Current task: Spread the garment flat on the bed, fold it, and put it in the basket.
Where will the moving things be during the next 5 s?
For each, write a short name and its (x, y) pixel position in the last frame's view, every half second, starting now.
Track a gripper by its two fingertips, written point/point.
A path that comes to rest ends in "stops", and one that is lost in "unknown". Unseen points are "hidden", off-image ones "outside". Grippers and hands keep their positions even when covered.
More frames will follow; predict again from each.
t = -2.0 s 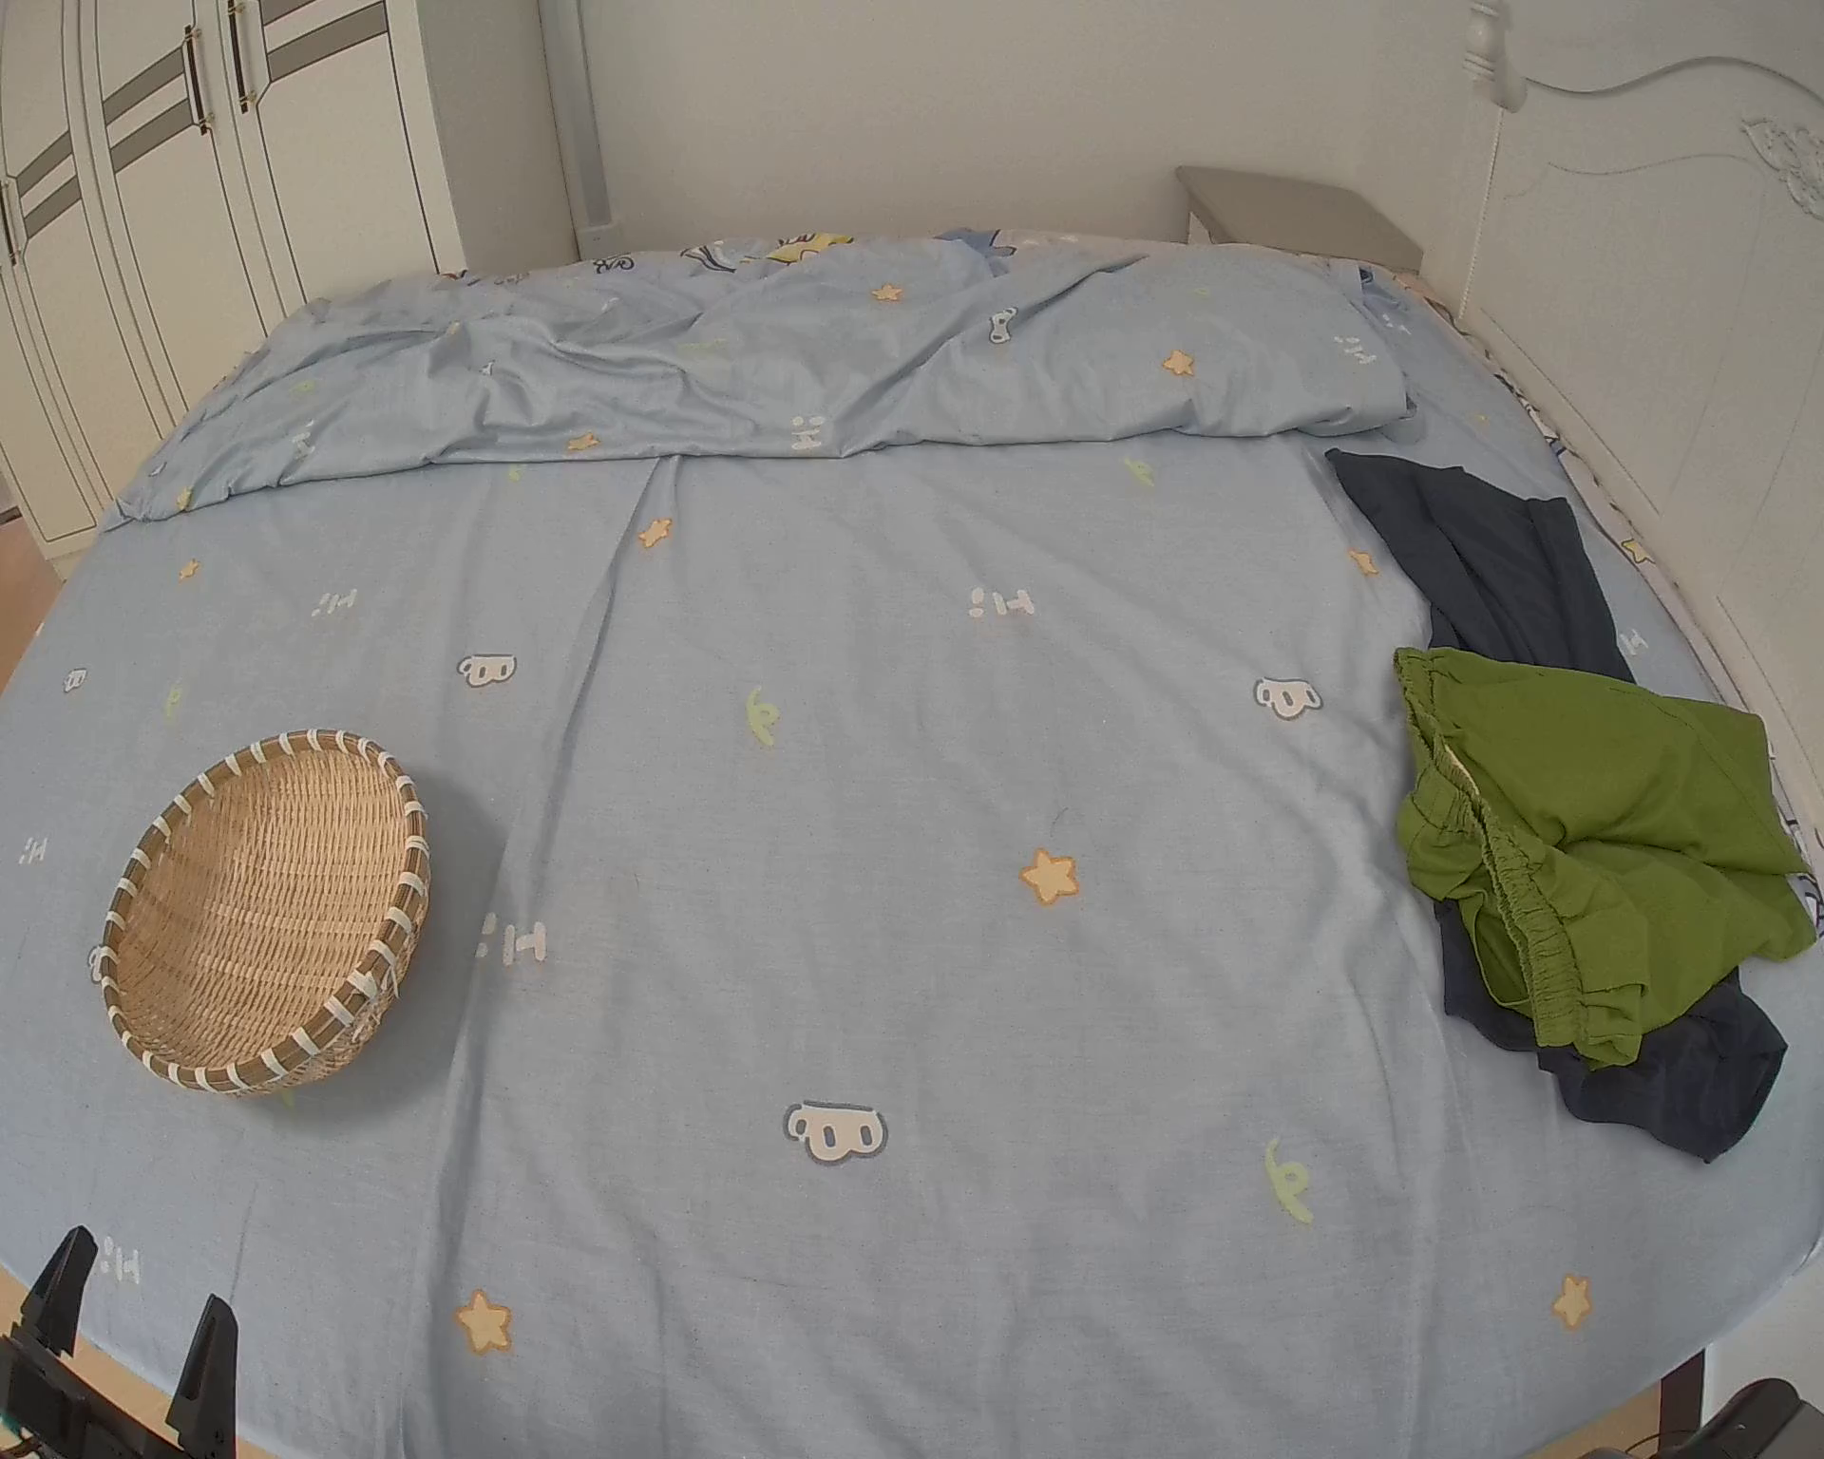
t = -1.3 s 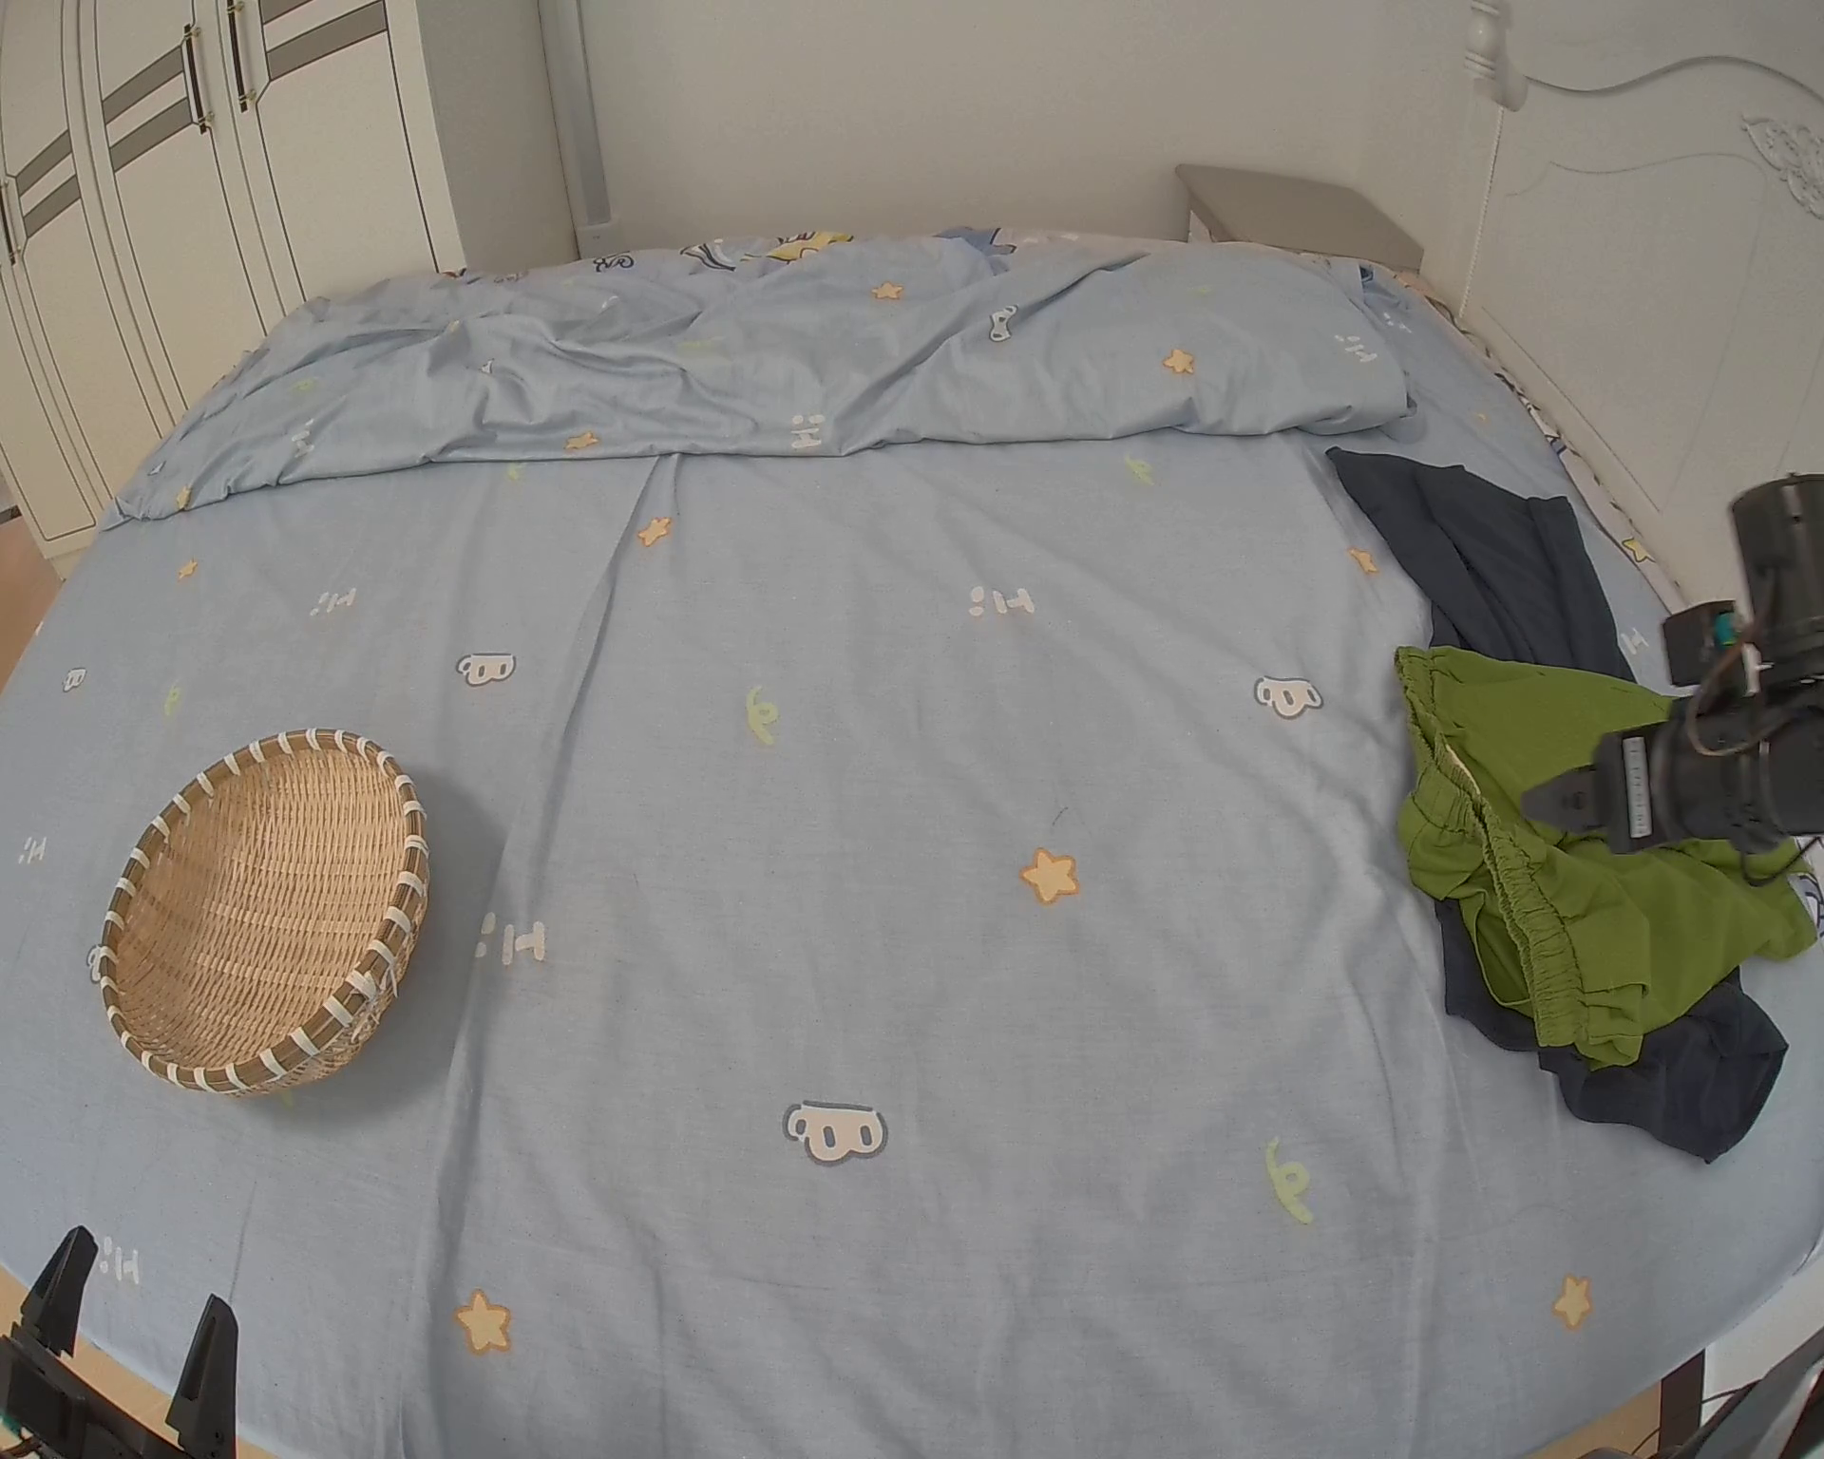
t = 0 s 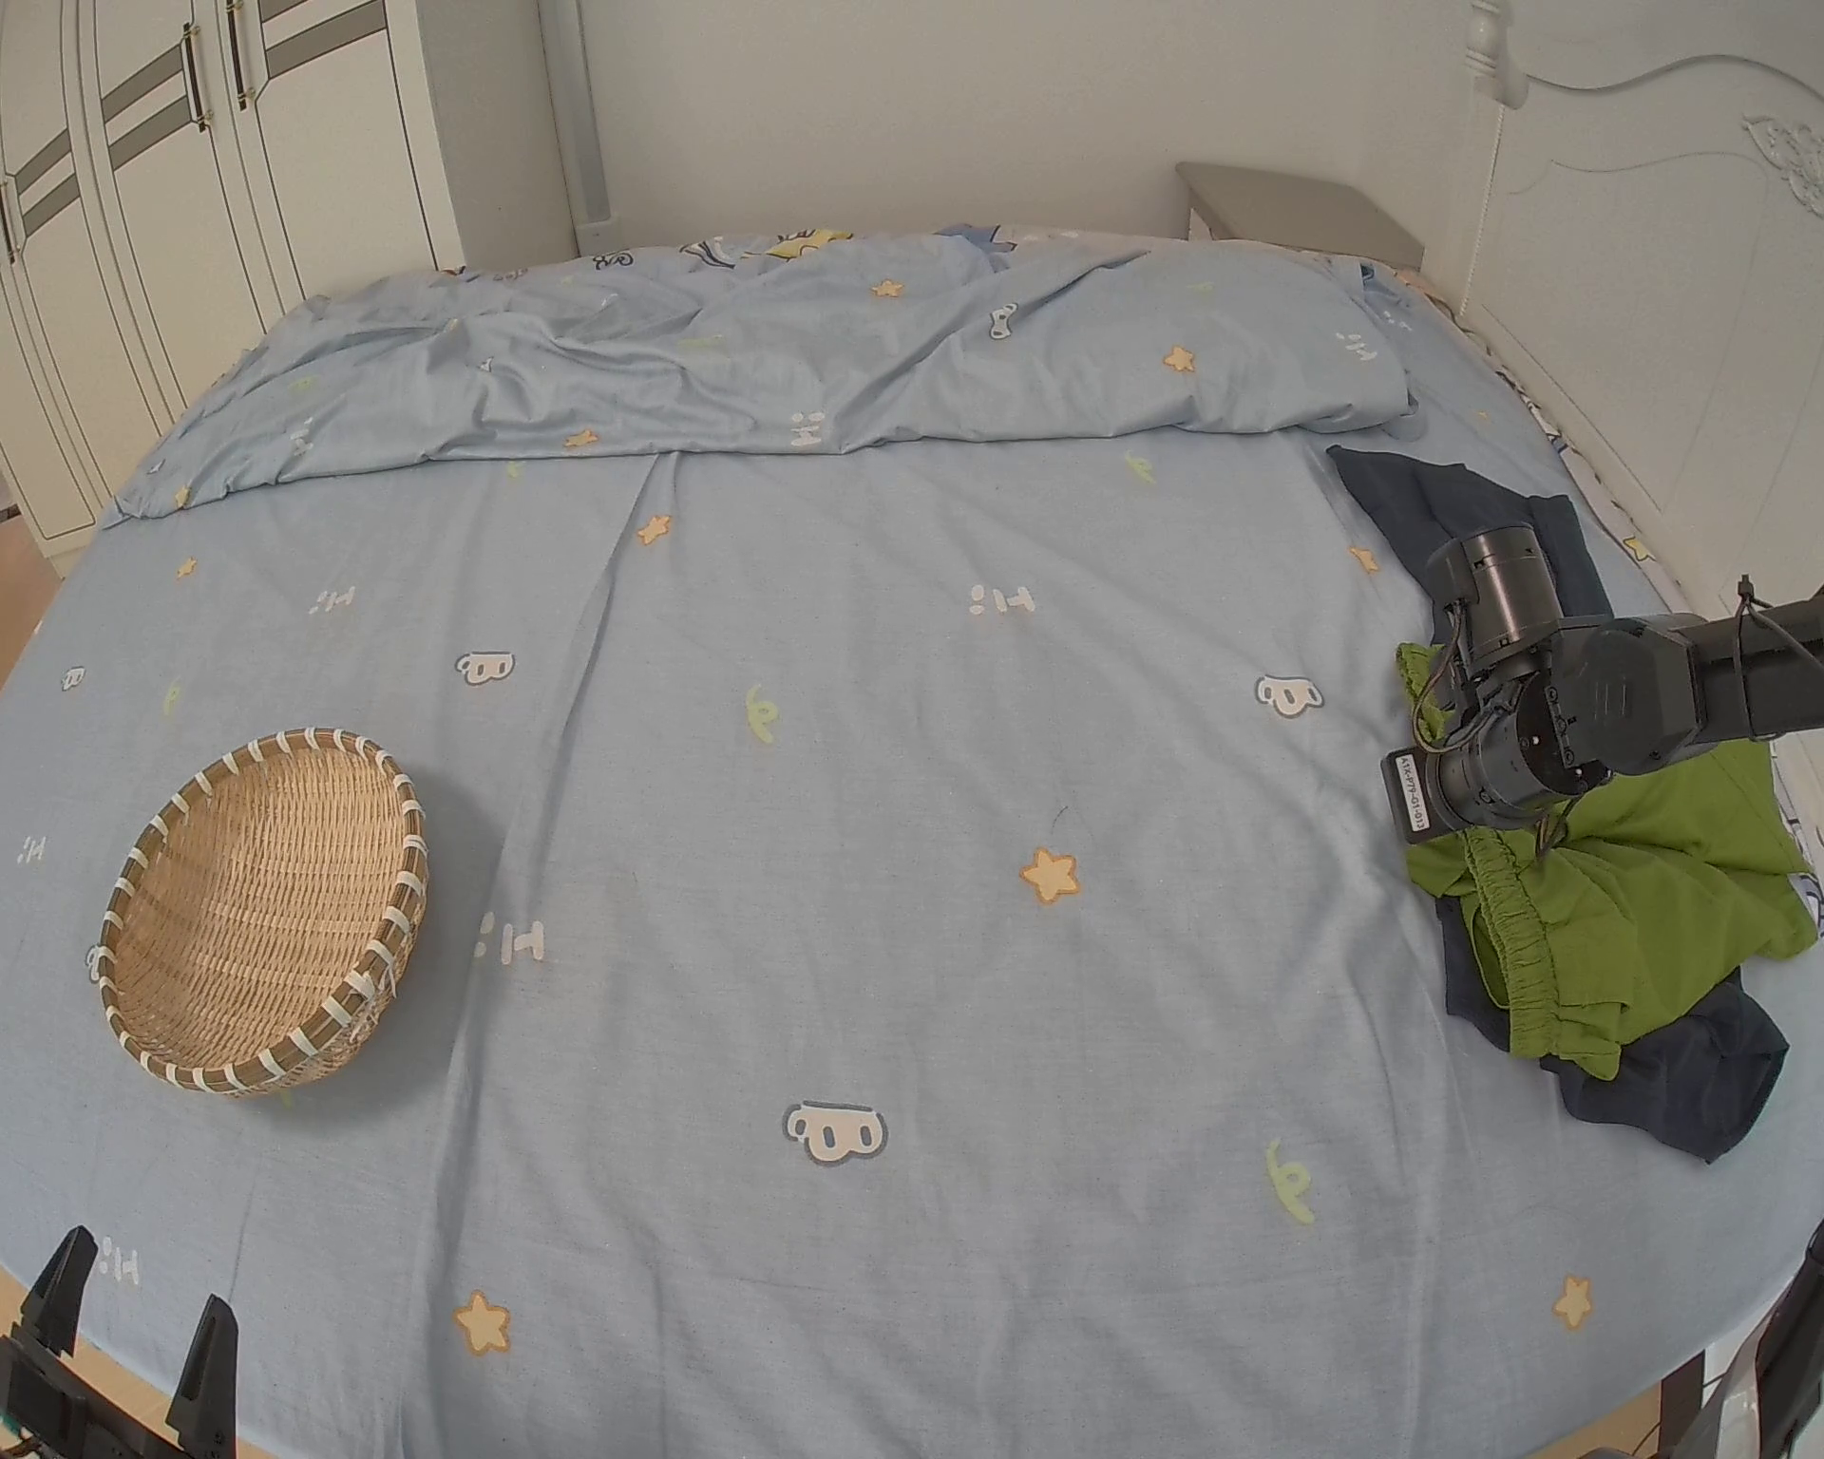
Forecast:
green drawstring shorts: (1596, 838) (1539, 856) (1430, 903) (1241, 1015) (1164, 1053) stops
robot's left gripper: (81, 1222)/(210, 1293) (81, 1222)/(210, 1293) (81, 1222)/(210, 1293) (81, 1222)/(210, 1293) (81, 1221)/(211, 1294) (1, 1134)/(114, 1255) (279, 1115)/(364, 1245) (641, 1203)/(713, 1327) (776, 1259)/(836, 1375) (808, 1227)/(871, 1334) (861, 1238)/(913, 1321)
robot's right gripper: (1416, 800)/(1429, 796) (1388, 795)/(1402, 793) (1155, 700)/(1174, 702) (799, 898)/(825, 896) (699, 967)/(911, 945) (796, 881)/(1007, 895) (1140, 657)/(1275, 753) (1382, 770)/(1465, 839) (1480, 801)/(1542, 852) stops

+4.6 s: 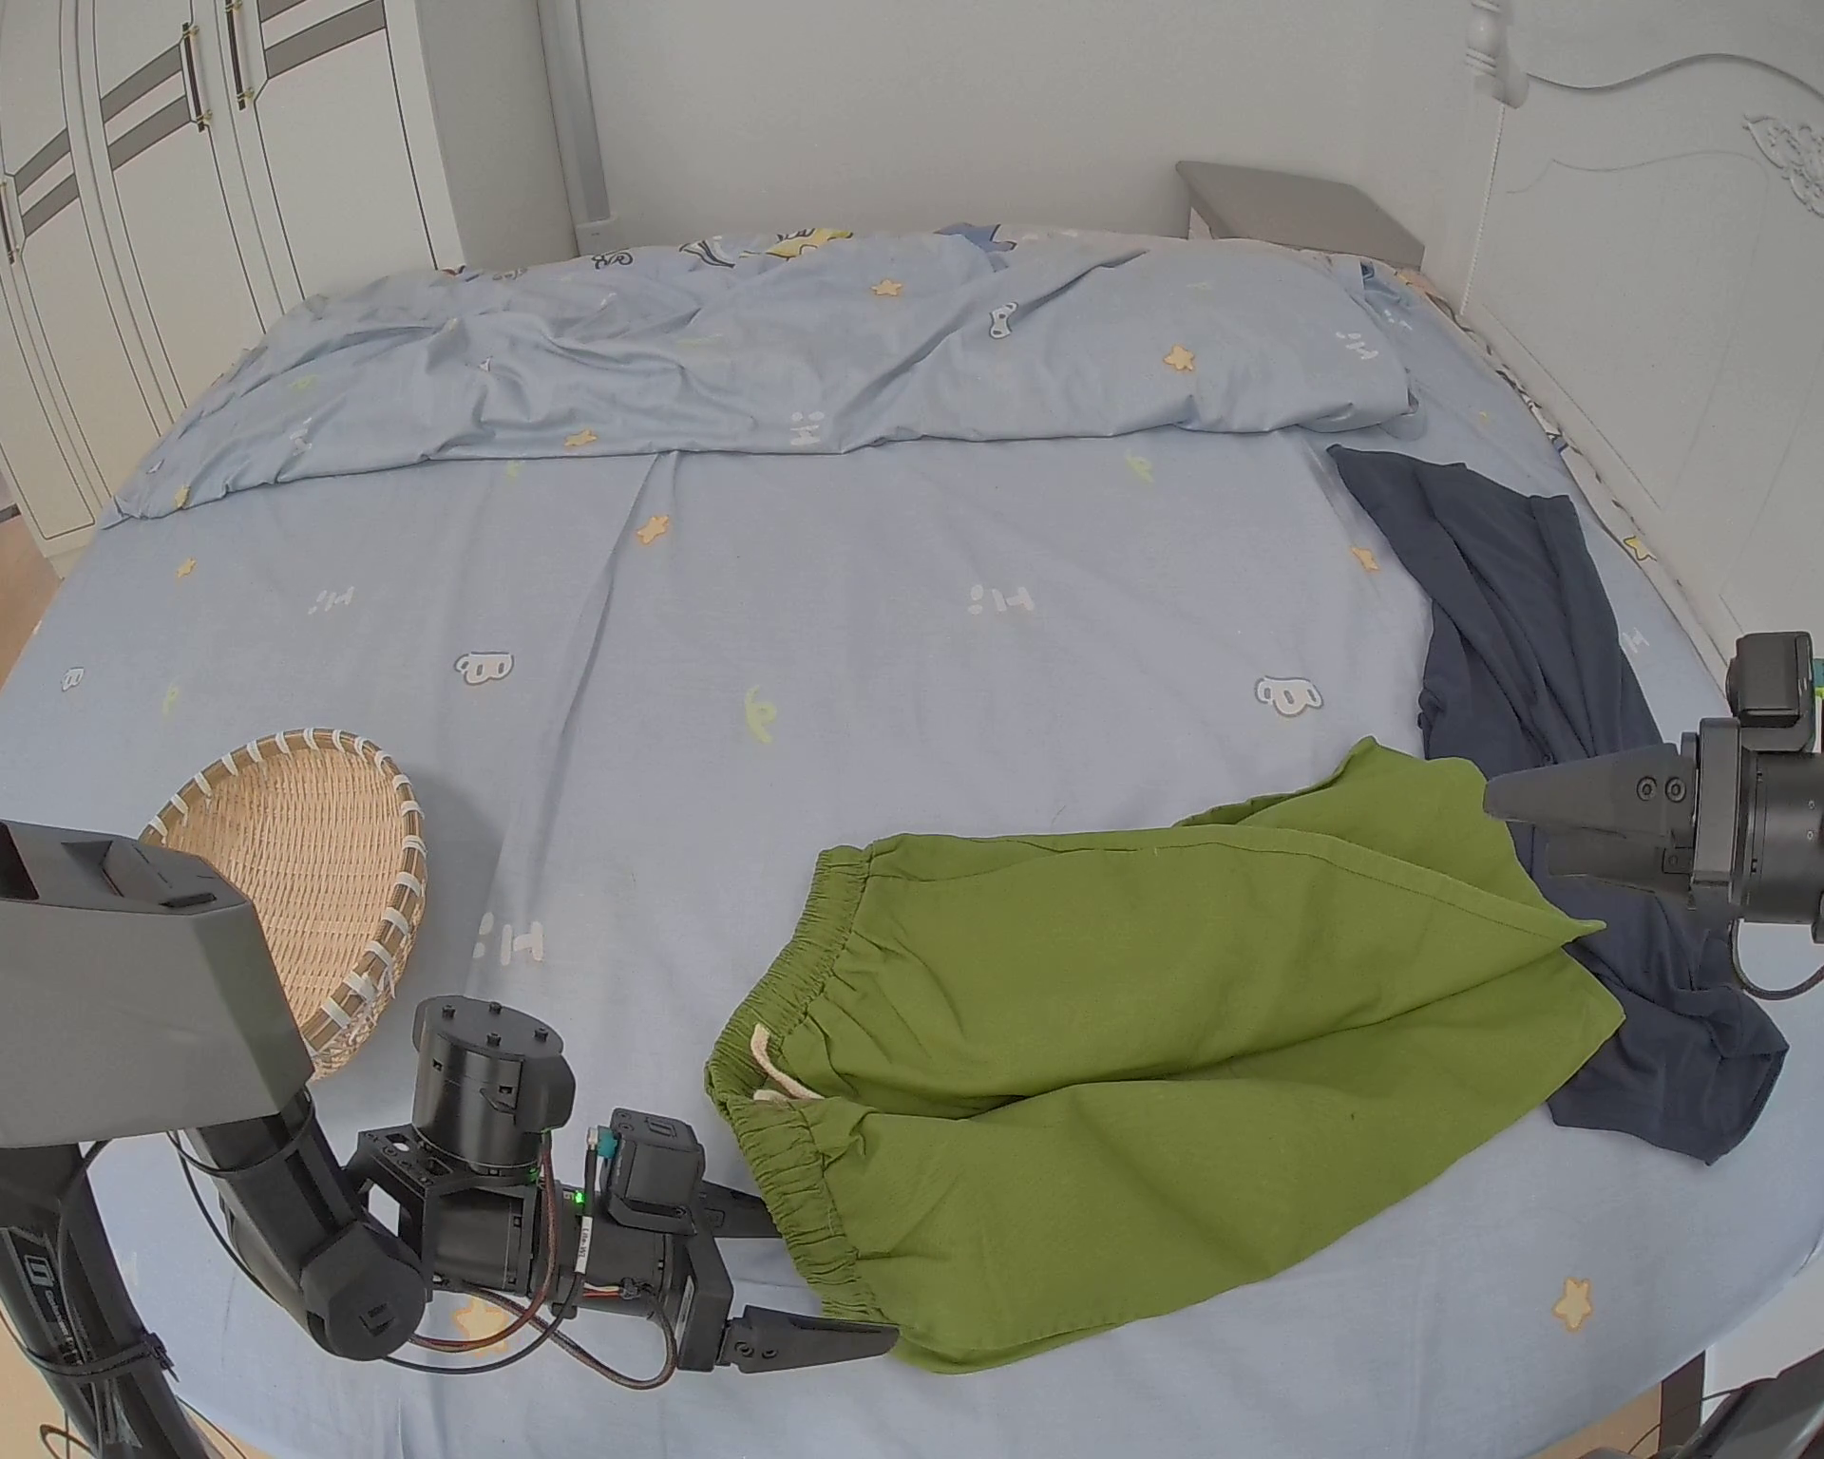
green drawstring shorts: (1154, 1057) (1152, 1059) (1116, 1060) (1026, 1060) (1015, 1064) (1004, 1069) (998, 1071) (997, 1078) (994, 1108) (991, 1139) (990, 1173)
robot's left gripper: (818, 1218)/(881, 1325) (871, 1263)/(898, 1305) (845, 1277)/(853, 1285) (597, 1179)/(601, 1180) (552, 1185)/(555, 1186) (556, 1181)/(560, 1182) (559, 1175)/(562, 1175) (559, 1174)/(563, 1175) (556, 1181)/(560, 1181) (531, 1261)/(534, 1257) (491, 1322)/(497, 1323)
robot's right gripper: (1482, 803)/(1542, 852) (1468, 799)/(1531, 849) (1457, 814)/(1522, 862) (1411, 935)/(1488, 966) (1456, 1141)/(1528, 1136) (1421, 1212)/(1483, 1217) (1389, 1246)/(1448, 1258) (1371, 1243)/(1420, 1253) (1404, 1261)/(1409, 1262) (1427, 1278)/(1432, 1279) (1444, 1333)/(1449, 1332)

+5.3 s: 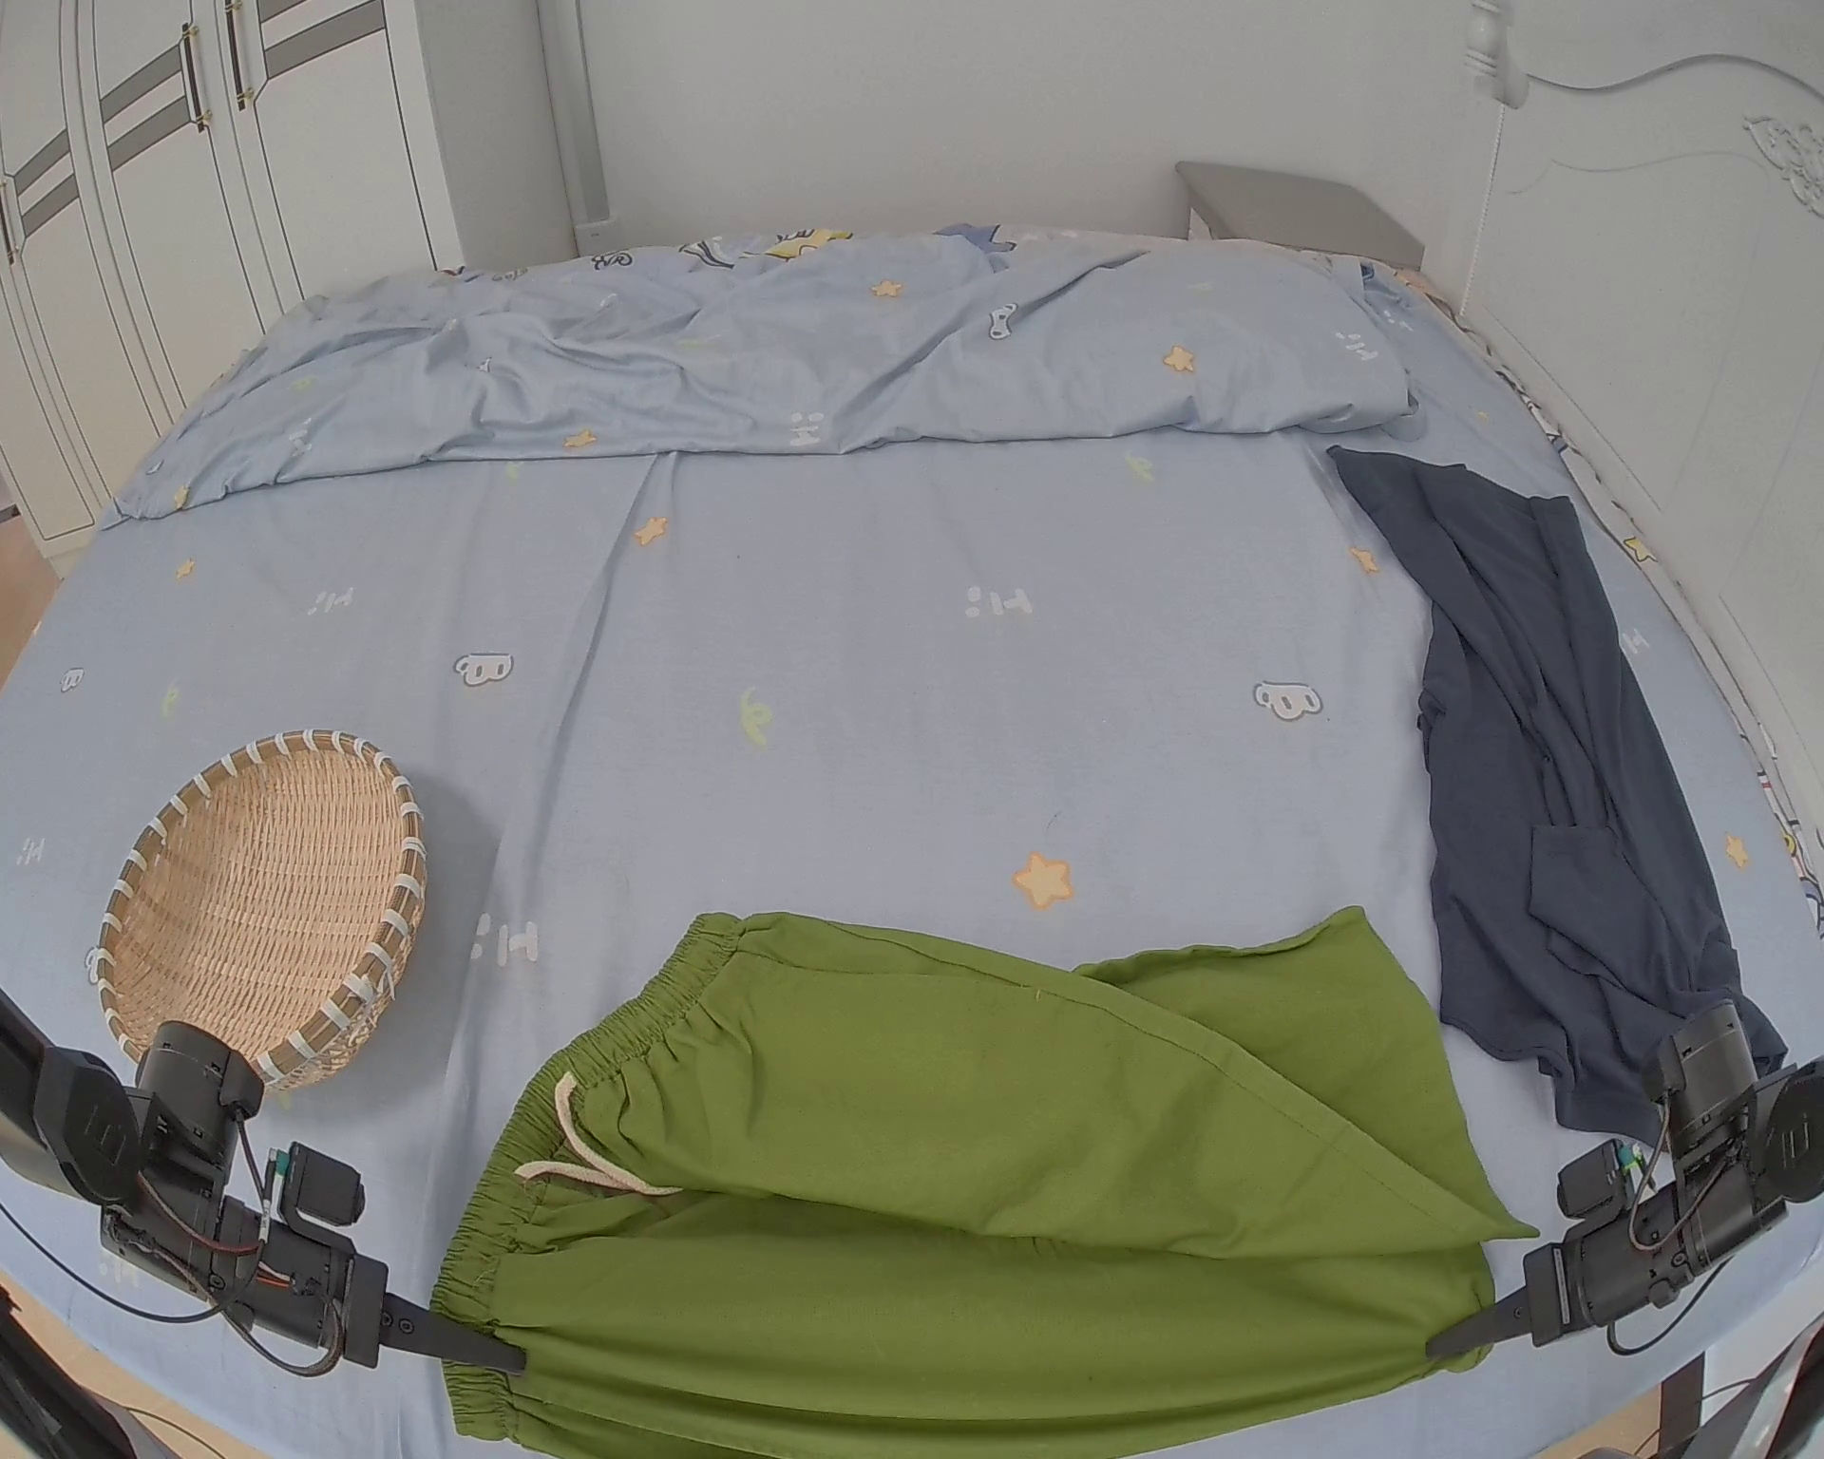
green drawstring shorts: (992, 1197) (992, 1203) (992, 1203) (992, 1203) (992, 1203) (992, 1203) (986, 1196) (979, 1188) (973, 1180) stops
robot's left gripper: (496, 1344)/(503, 1346) (505, 1370)/(526, 1380) (455, 1350)/(523, 1372) (372, 1069)/(436, 1058) (541, 826)/(625, 787) (656, 907)/(753, 886) (692, 927)/(771, 911) (715, 917)/(725, 915) (632, 835)/(642, 832) stops
robot's right gripper: (1435, 1346)/(1441, 1345) (1411, 1383)/(1445, 1373) (1403, 1362)/(1478, 1336) (1474, 1208)/(1544, 1169) (1514, 896)/(1574, 869) (1458, 922)/(1523, 892) (1446, 935)/(1511, 903) (1432, 947)/(1499, 914) (1442, 975)/(1510, 947) (1453, 1114)/(1525, 1085) (1417, 1140)/(1491, 1112)

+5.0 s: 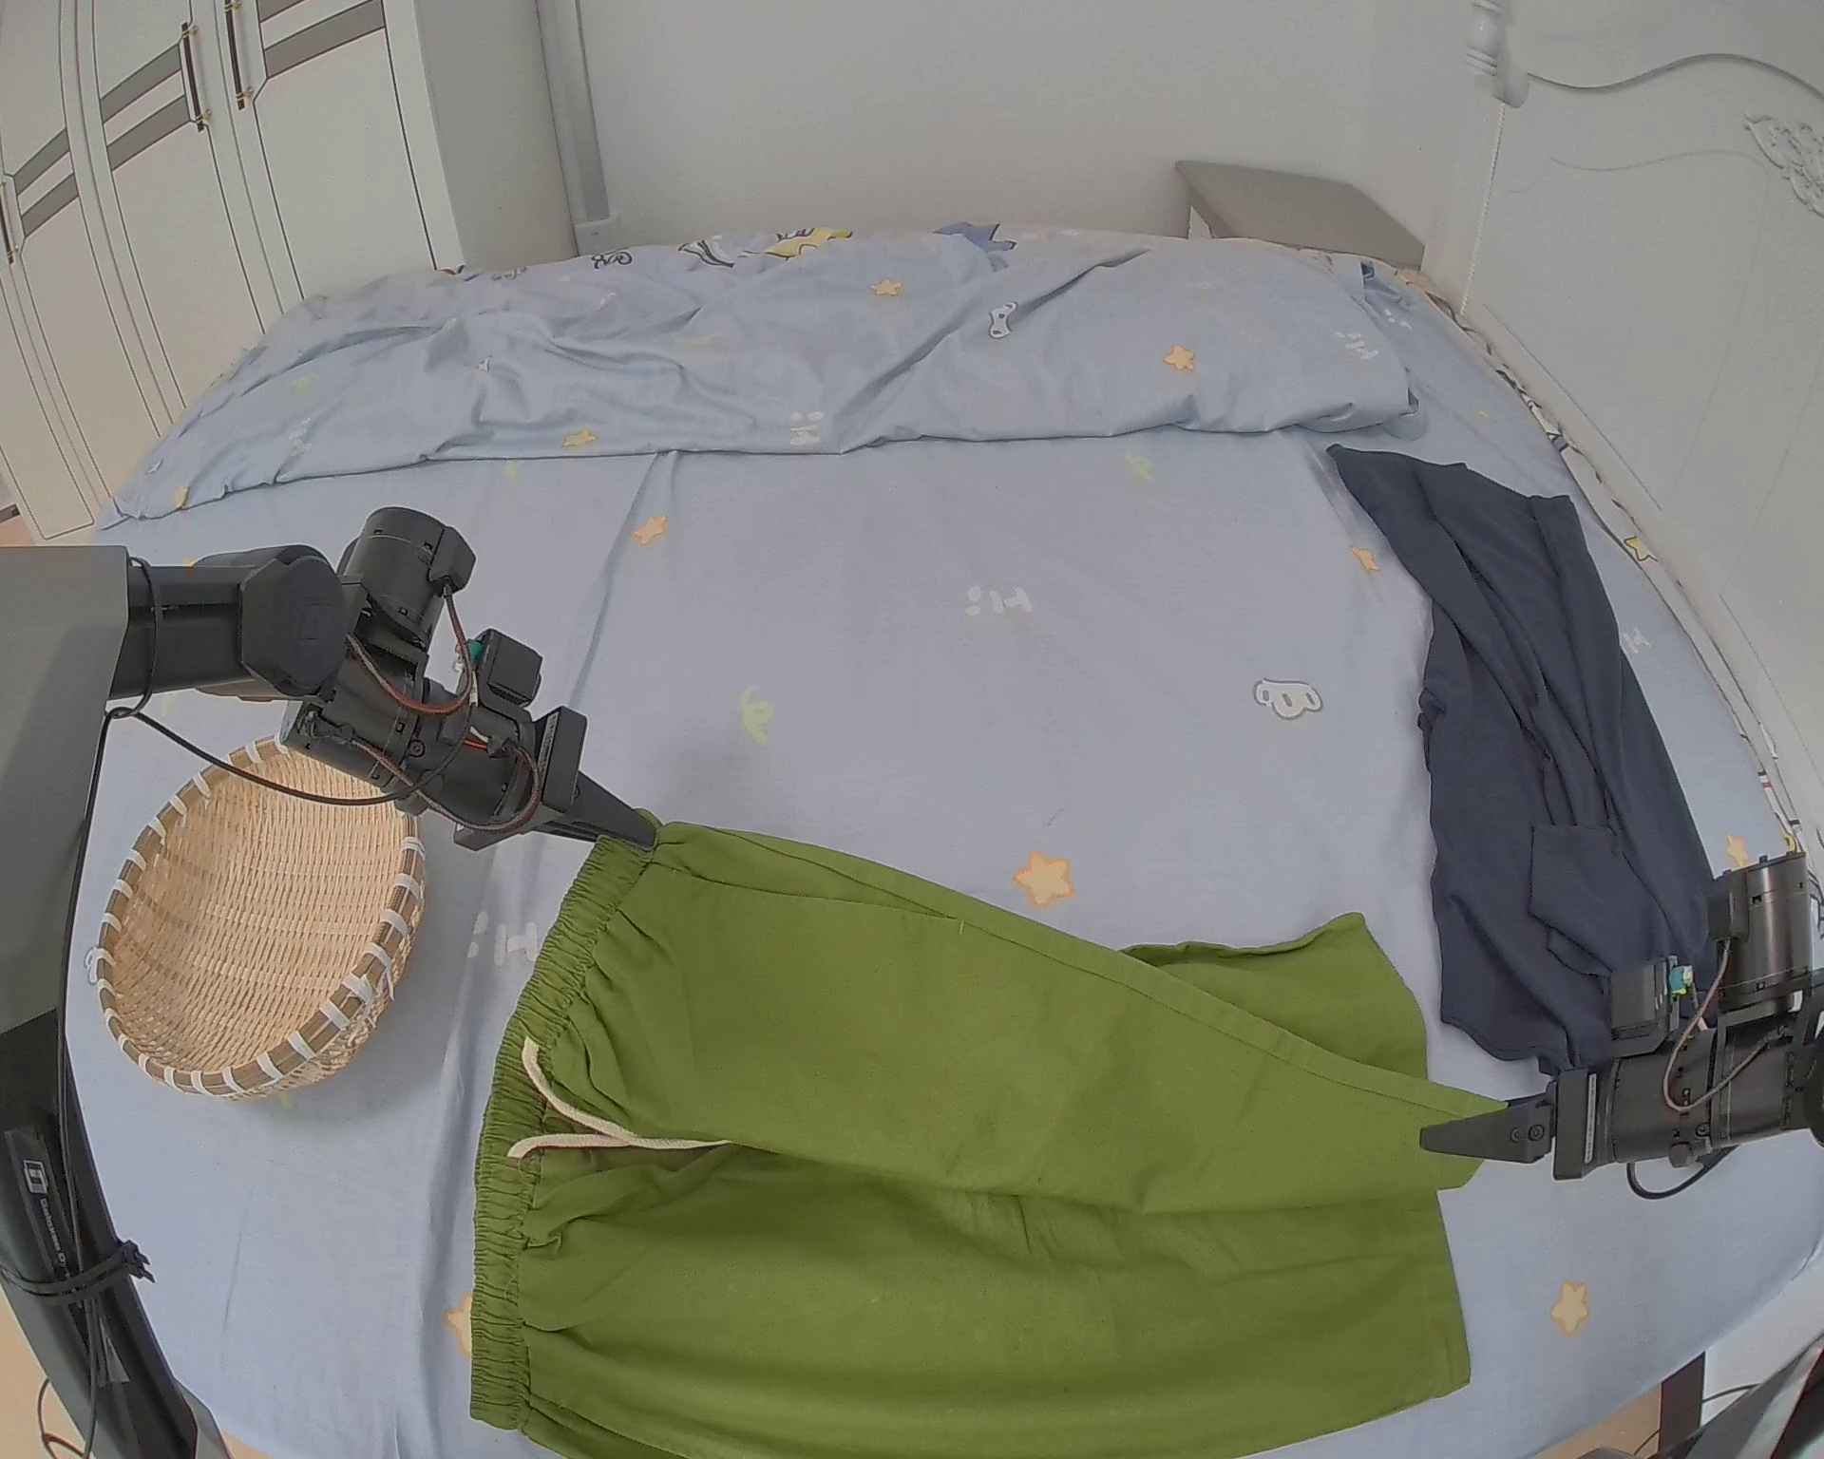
green drawstring shorts: (966, 1168) (966, 1166) (966, 1154) (972, 1080) (965, 1049) (961, 1029) (958, 1028) (949, 1026) (955, 1046) stops
robot's left gripper: (630, 827)/(640, 824) (631, 827)/(641, 824) (615, 814)/(625, 811) (538, 747)/(547, 744) (514, 719)/(523, 715) (508, 706)/(516, 703) (504, 708)/(513, 706) (501, 697)/(511, 694) (477, 709)/(564, 680) (471, 750)/(559, 703) (447, 1092)/(517, 1037)
robot's right gripper: (1417, 1140)/(1491, 1112) (1434, 1141)/(1440, 1139) (1456, 1000)/(1462, 998) (1435, 758)/(1442, 758) (1374, 673)/(1380, 674) (1326, 639)/(1333, 640) (1288, 640)/(1295, 641) (1268, 643)/(1275, 644) (1221, 644)/(1313, 652) (1278, 678)/(1369, 700) (1366, 853)/(1450, 872)

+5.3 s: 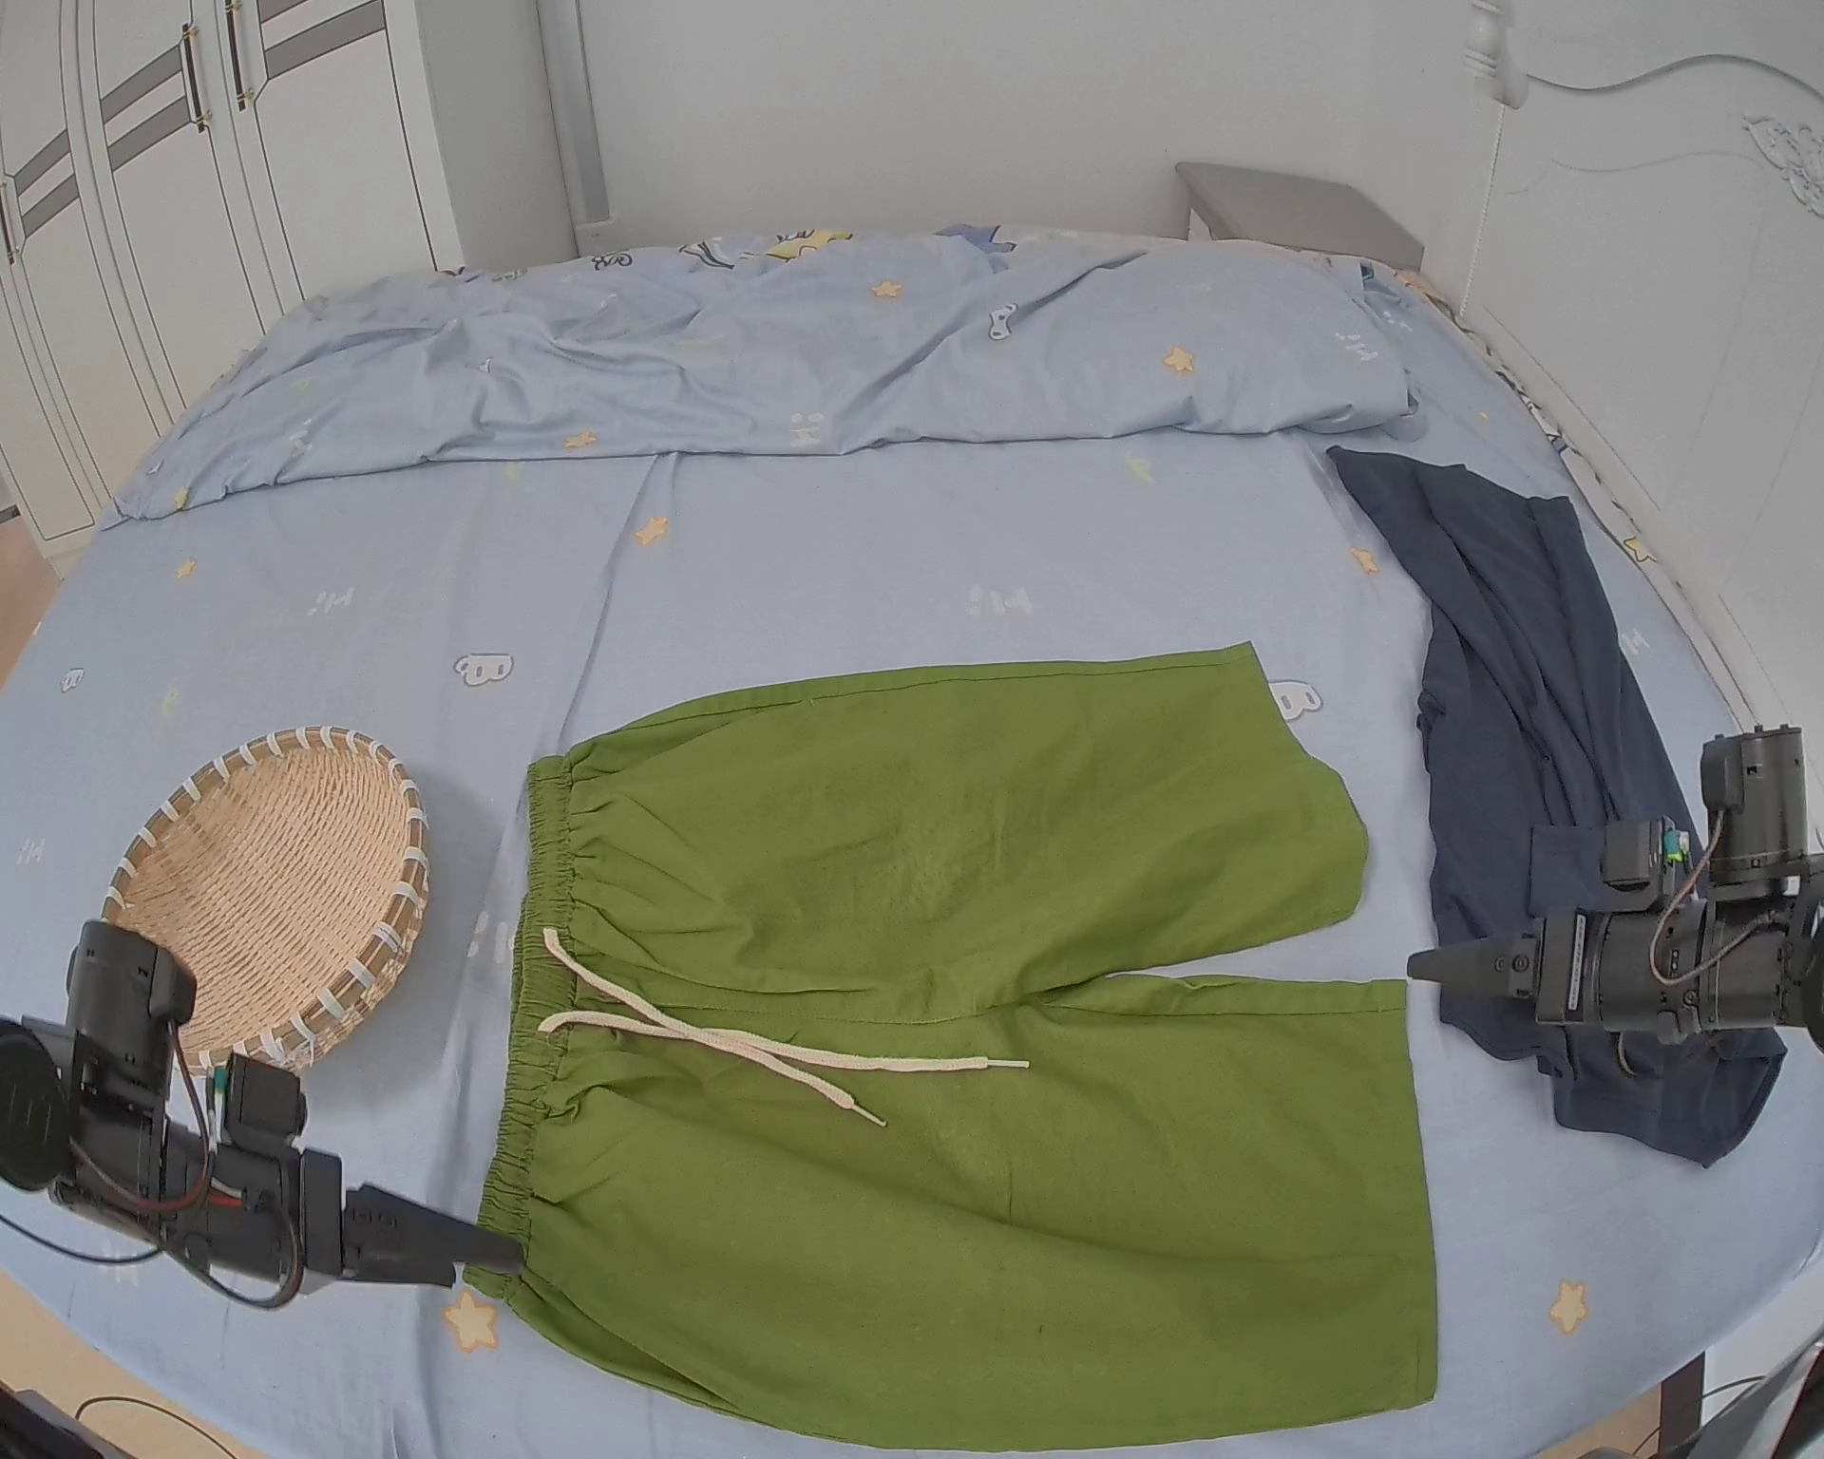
robot's left gripper: (444, 1257)/(506, 1234) (473, 1318)/(537, 1334) (480, 1297)/(543, 1291) (491, 1259)/(552, 1249) (517, 1270)/(524, 1269) (495, 1318)/(501, 1318) stops
robot's right gripper: (1403, 968)/(1484, 974) (1407, 1014)/(1487, 1007) (1407, 1012)/(1486, 1003) (1404, 1014)/(1483, 1004) (1403, 1021)/(1482, 1011) (1393, 1180)/(1474, 1157) (1392, 1325)/(1469, 1292) (1369, 1367)/(1446, 1329) (1338, 1419)/(1416, 1376) (1310, 1435)/(1381, 1394) (1354, 1406)/(1373, 1397)

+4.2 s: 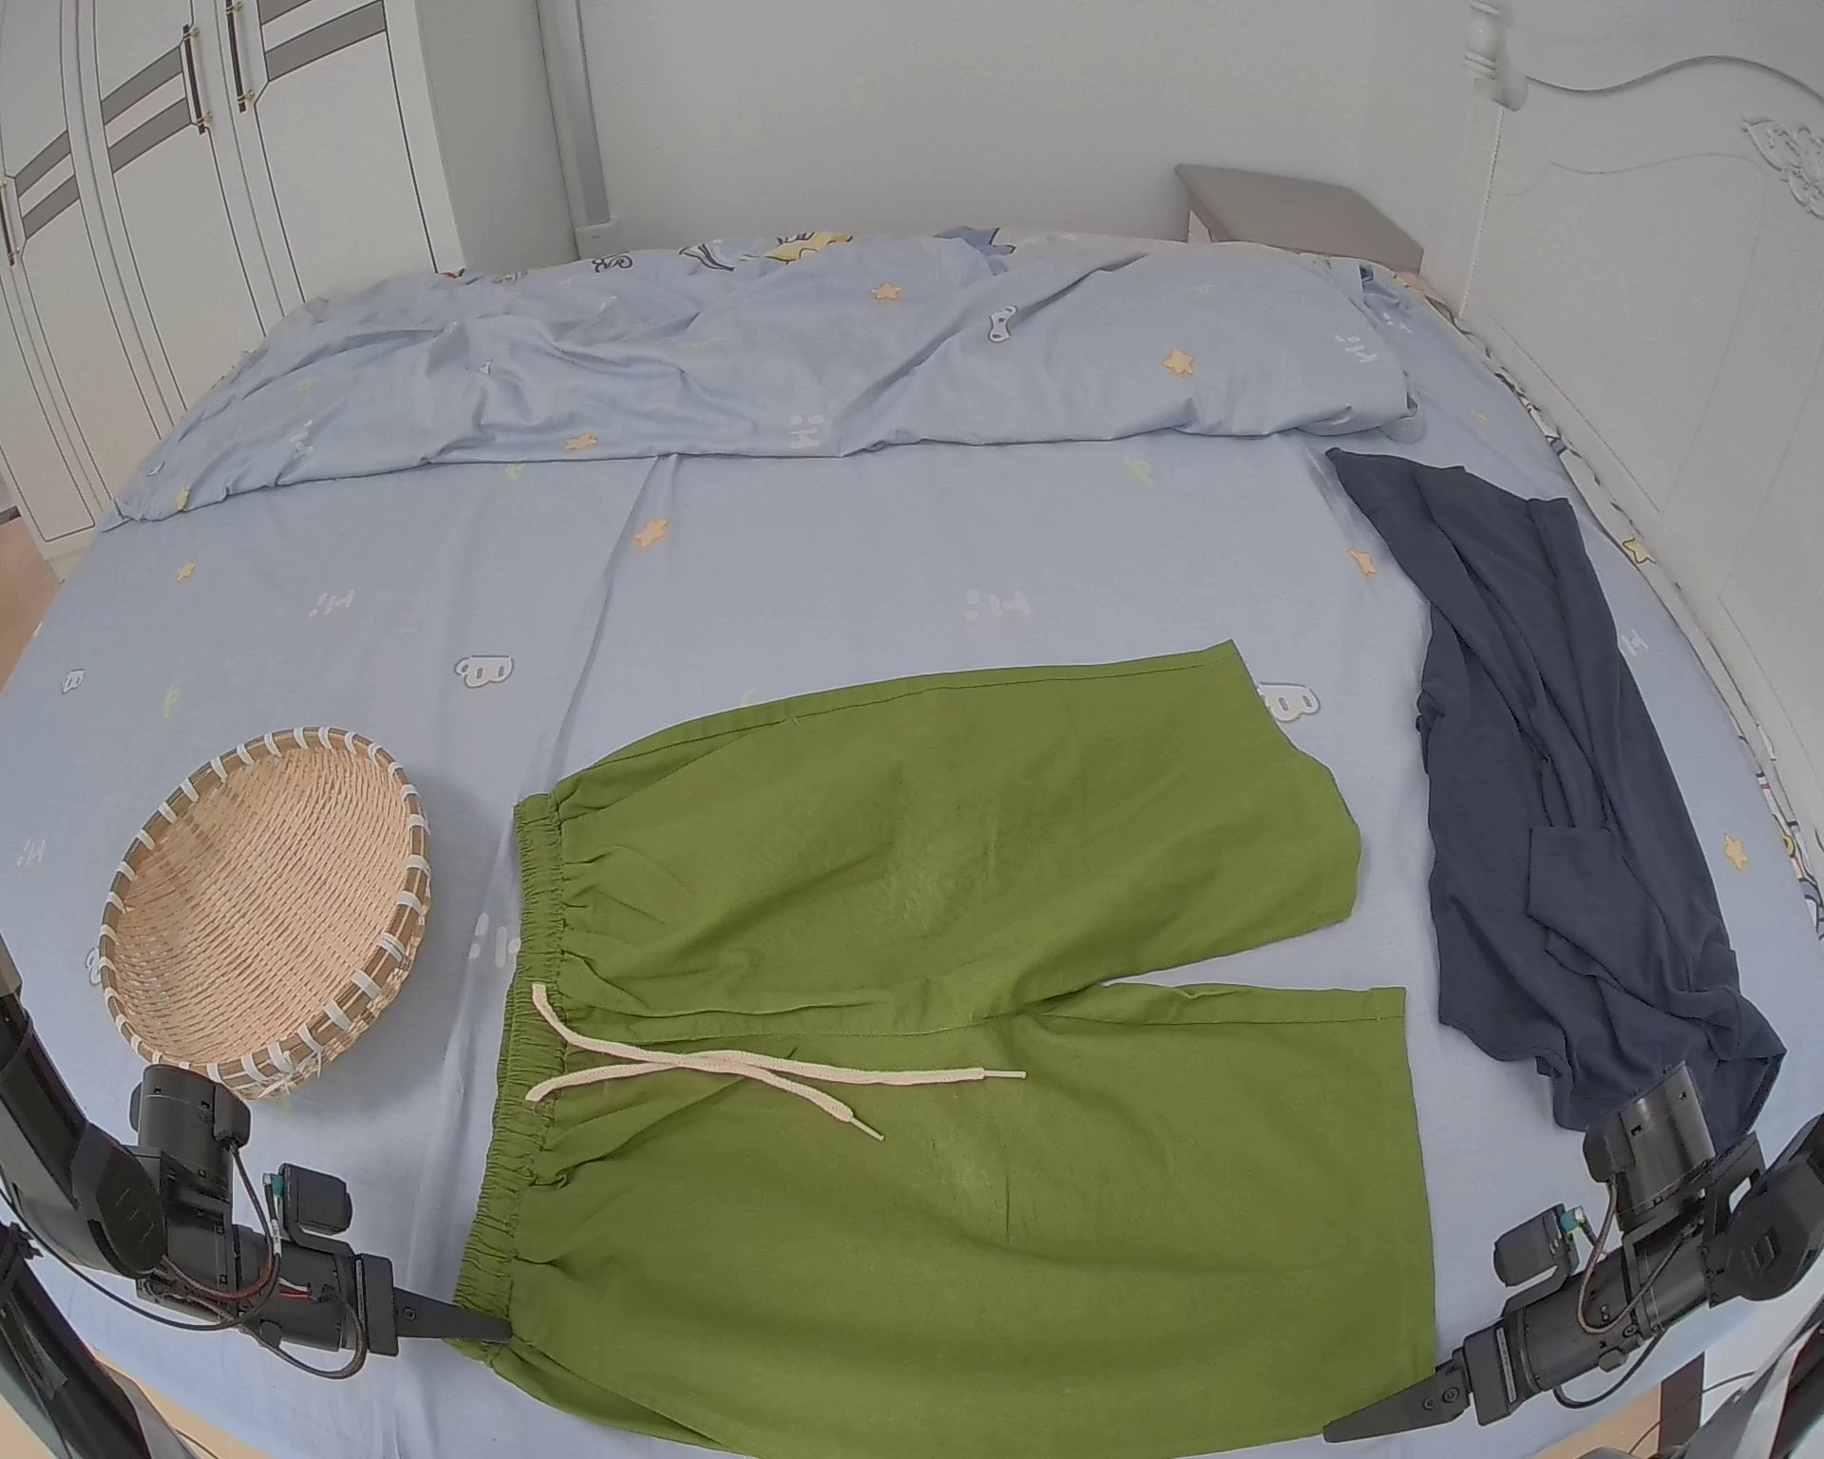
green drawstring shorts: (949, 1063) (949, 1066) (949, 1070) (949, 1078) (946, 1032) (939, 966) (931, 914) (924, 862) (921, 839) (923, 842) (927, 855)
robot's left gripper: (491, 1322)/(497, 1322) (491, 1323)/(497, 1323) (490, 1324)/(497, 1324) (470, 1357)/(477, 1357) (425, 1284)/(431, 1279) (412, 1003)/(418, 992) (454, 812)/(461, 798) (441, 797)/(447, 784) (453, 793)/(459, 780) (462, 795)/(468, 782) (451, 850)/(507, 731)
robot's right gripper: (1320, 1434)/(1391, 1392) (1311, 1428)/(1383, 1390) (1365, 1409)/(1371, 1407) (1390, 1431)/(1396, 1428) (1429, 1329)/(1435, 1327) (1498, 961)/(1503, 962) (1445, 696)/(1451, 701) (1339, 650)/(1346, 654) (1308, 621)/(1315, 625) (1279, 628)/(1286, 632) (1200, 625)/(1268, 661)

